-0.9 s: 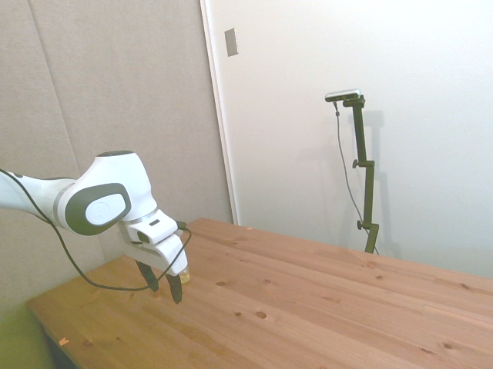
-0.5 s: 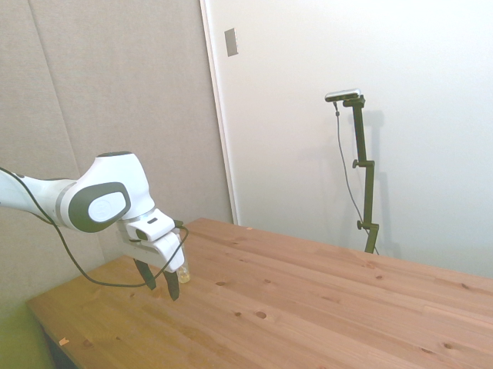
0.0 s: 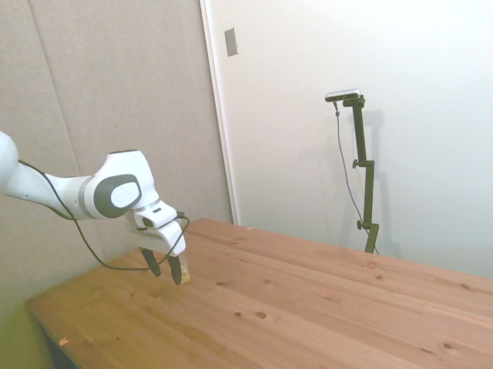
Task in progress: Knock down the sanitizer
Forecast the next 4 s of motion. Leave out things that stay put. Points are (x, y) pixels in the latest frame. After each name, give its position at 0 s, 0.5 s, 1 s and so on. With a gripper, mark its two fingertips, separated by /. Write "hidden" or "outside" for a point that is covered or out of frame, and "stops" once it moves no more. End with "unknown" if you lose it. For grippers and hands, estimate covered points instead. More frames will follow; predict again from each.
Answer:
clear sanitizer pump bottle: (180, 259) (180, 259) (180, 259) (186, 260) (214, 264) stops
gripper: (178, 280)/(159, 273) (174, 270)/(162, 267) (167, 268)/(162, 267) (172, 261)/(171, 261) (194, 248)/(194, 248) (213, 245)/(213, 245) (216, 245)/(215, 244) (214, 246)/(208, 243) (202, 254)/(189, 248)

